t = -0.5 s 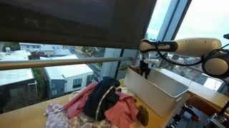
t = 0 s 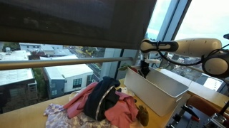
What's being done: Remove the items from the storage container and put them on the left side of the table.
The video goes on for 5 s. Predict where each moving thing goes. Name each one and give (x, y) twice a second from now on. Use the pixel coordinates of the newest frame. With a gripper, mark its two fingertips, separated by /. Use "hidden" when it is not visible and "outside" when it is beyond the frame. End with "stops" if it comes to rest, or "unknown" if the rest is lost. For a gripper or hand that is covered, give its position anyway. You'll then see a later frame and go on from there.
cream towel: (149, 84) (143, 78) (138, 72) (129, 59) (126, 51) (112, 50) (102, 47) (113, 56) (120, 73) (118, 87) (118, 87)
red plush radish with green leaves: (131, 70) (129, 69) (127, 68) (121, 79) (119, 86) (119, 87) (119, 87) (119, 87) (119, 87) hidden hidden
gripper: (145, 80)/(144, 80) (140, 75)/(139, 75) (131, 60)/(130, 60) (126, 43)/(126, 43) (129, 31)/(128, 31) (121, 24)/(121, 24) (113, 15)/(112, 15) (126, 30)/(126, 30) (136, 51)/(135, 51) (139, 61)/(134, 64) (144, 64)/(136, 67)

